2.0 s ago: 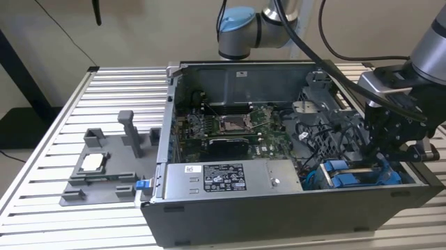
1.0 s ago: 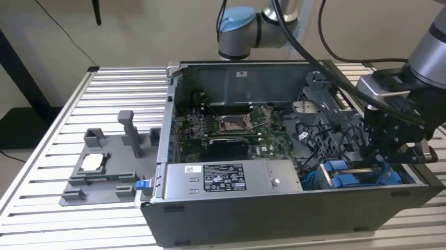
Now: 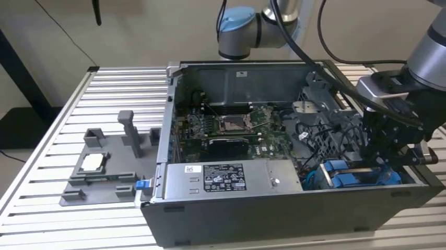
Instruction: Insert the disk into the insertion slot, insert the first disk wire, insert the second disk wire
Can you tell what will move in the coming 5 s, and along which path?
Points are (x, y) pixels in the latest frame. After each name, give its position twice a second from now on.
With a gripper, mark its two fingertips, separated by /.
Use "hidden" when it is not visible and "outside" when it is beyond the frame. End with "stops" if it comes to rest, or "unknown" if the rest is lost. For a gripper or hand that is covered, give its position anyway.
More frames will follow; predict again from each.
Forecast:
gripper: (366, 158)/(369, 163) (367, 154)/(372, 163) (370, 150)/(376, 158) (374, 145)/(380, 153) (377, 140)/(384, 149) (381, 135)/(388, 144) (381, 134)/(388, 143) (381, 134)/(387, 143) (373, 133)/(379, 142) (366, 132)/(373, 140) (360, 130)/(366, 139)

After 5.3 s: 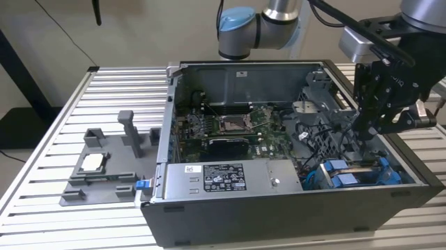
gripper: (356, 129)/(362, 138) (351, 128)/(357, 136) (346, 126)/(351, 134) (339, 121)/(344, 129) (338, 120)/(343, 128) (336, 120)/(341, 127) (335, 121)/(340, 128) (333, 122)/(338, 129) (329, 122)/(334, 129) stops

